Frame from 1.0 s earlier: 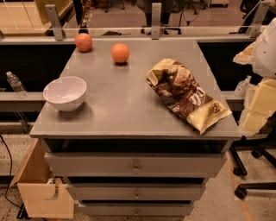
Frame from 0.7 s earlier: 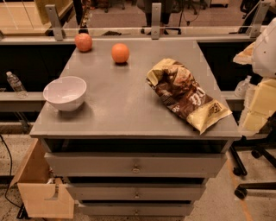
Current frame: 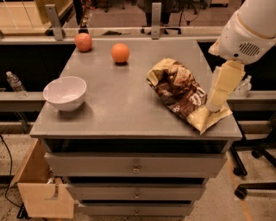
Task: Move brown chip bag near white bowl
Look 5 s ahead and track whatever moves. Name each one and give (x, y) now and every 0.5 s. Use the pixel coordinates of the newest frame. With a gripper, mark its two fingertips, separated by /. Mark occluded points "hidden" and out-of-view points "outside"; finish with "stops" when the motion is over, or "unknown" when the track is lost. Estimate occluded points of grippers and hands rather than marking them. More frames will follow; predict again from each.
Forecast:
brown chip bag: (186, 95) (186, 95) (186, 95) (186, 95) (186, 95) (183, 92) (176, 85) (165, 88) (134, 91) (114, 85) (108, 80)
robot gripper: (212, 108)/(210, 98) (196, 106)/(195, 92) (183, 101)/(182, 83) (179, 91)/(176, 77) (176, 84)/(173, 76) (176, 78)/(174, 75) (176, 72)/(173, 69) (163, 75)/(161, 72) (131, 78)/(129, 75) (111, 72)/(109, 69) (106, 68)/(103, 65)

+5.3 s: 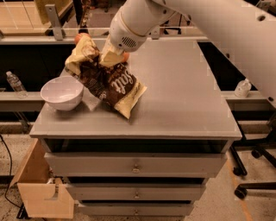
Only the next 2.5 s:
robot gripper: (102, 65)/(100, 62) (101, 65)/(99, 62) (100, 66)/(98, 63) (101, 81)/(98, 64) (103, 88)/(99, 66) (122, 90)/(120, 74)

